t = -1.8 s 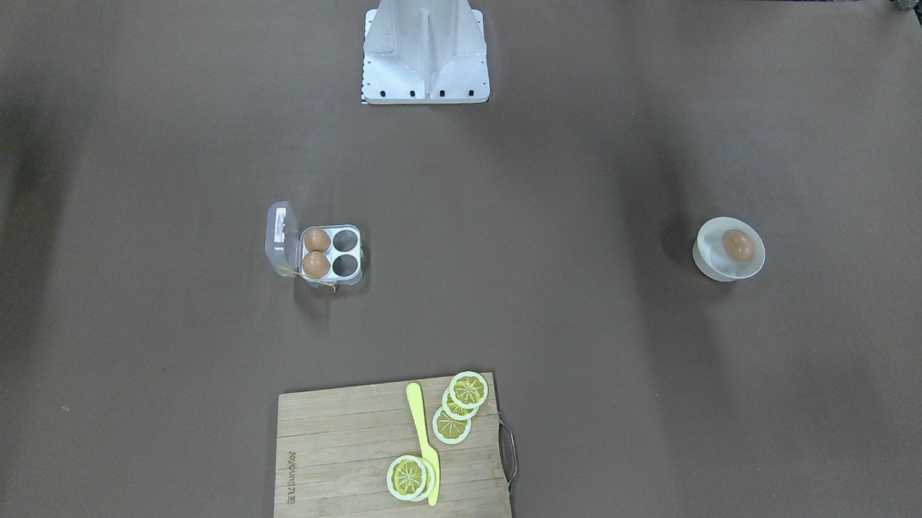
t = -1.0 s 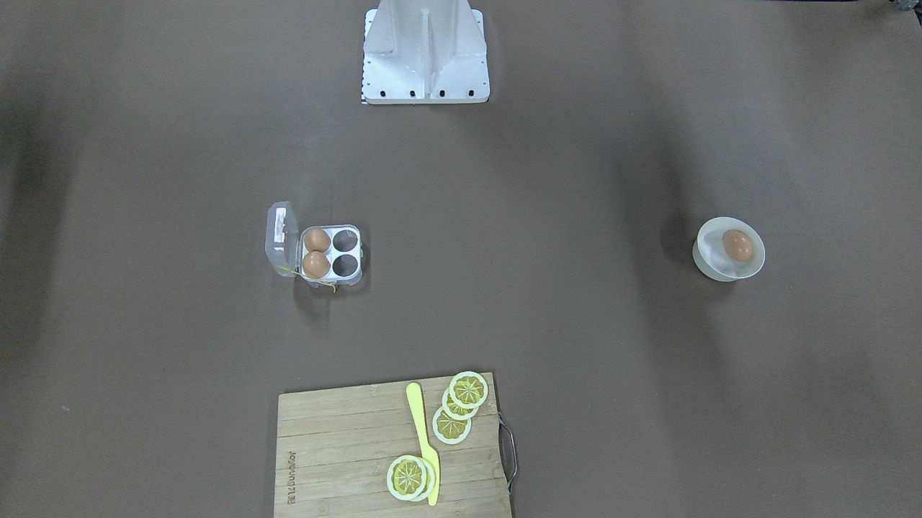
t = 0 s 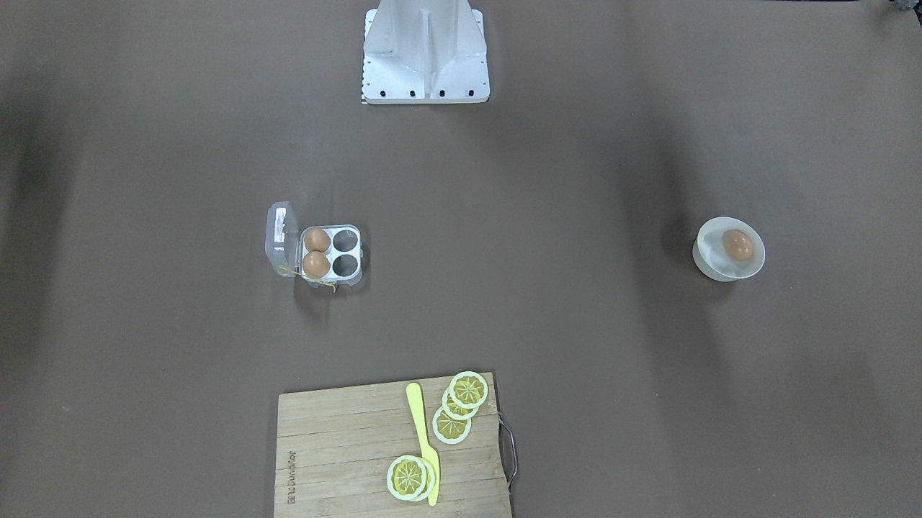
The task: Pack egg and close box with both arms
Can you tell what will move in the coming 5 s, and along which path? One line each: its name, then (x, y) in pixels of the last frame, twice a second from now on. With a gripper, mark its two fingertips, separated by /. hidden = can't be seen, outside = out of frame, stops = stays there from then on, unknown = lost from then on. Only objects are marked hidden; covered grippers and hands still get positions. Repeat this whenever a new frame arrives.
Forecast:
robot's left gripper: outside outside outside outside outside outside/(903, 228) (855, 257)/(798, 251) (807, 262)/(754, 264) (784, 252)/(735, 255) (767, 251)/(720, 256) (760, 249)/(718, 254)

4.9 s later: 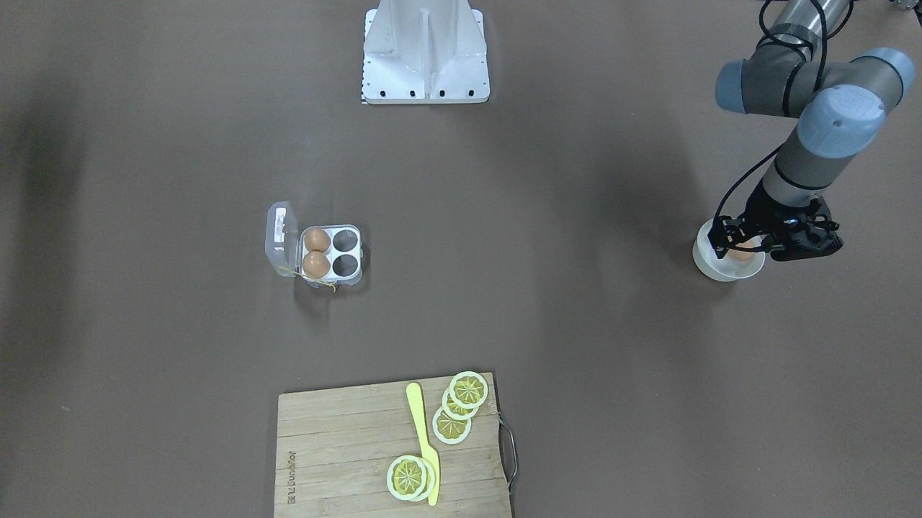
robot's left gripper: (763, 250)/(719, 255) (754, 247)/(713, 252) (755, 244)/(715, 249) (750, 242)/(711, 248) (749, 241)/(709, 247) (751, 242)/(711, 248) (746, 241)/(707, 247) (740, 241)/(703, 247) (736, 242)/(703, 247) stops

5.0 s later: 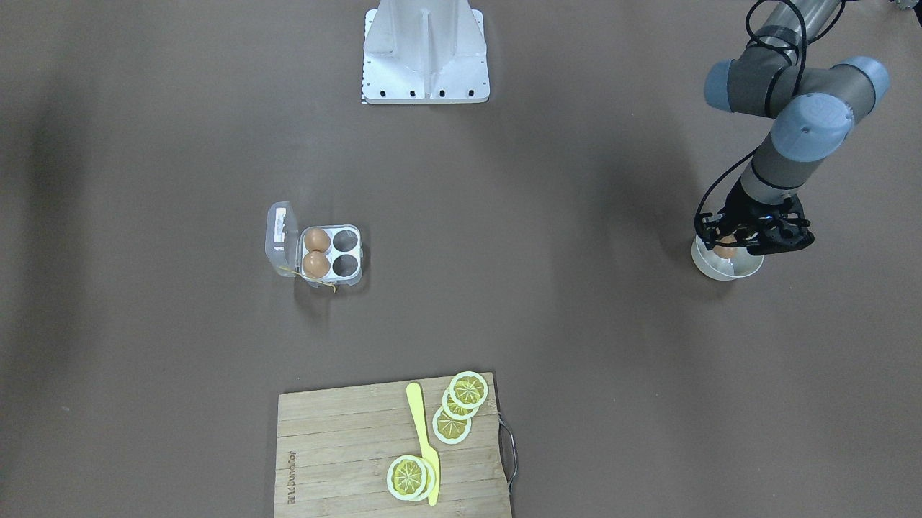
brown egg: (726, 245) (679, 250) (631, 255) (549, 259) (450, 262) (395, 262) (357, 260) (345, 257) stops
robot's left gripper: (732, 243)/(708, 246) (756, 232)/(730, 235) (694, 249)/(669, 251) (548, 262)/(521, 262) (450, 264)/(424, 261) (390, 260)/(364, 256) (363, 265)/(338, 261) (357, 255)/(332, 251) (357, 246)/(308, 236) (360, 252)/(306, 241) (450, 265)/(392, 264)

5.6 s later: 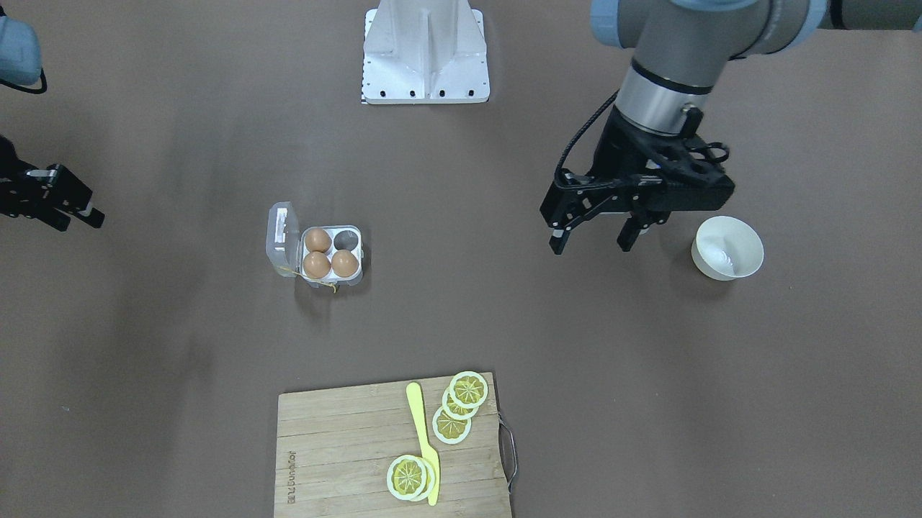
robot's left gripper: (618, 248)/(556, 250) (706, 249)/(640, 250) (722, 249)/(656, 250) (727, 250)/(661, 251) (738, 252)/(671, 254) (757, 254)/(690, 257) (796, 251)/(729, 252) (917, 256)/(842, 254) outside outside outside
robot's right gripper: (105, 223)/(68, 226) (174, 234)/(173, 234) (227, 230)/(227, 230) (279, 233)/(279, 233) (334, 250)/(334, 250) (357, 248)/(356, 248) (291, 246)/(264, 248) (93, 269)/(21, 276) outside outside outside

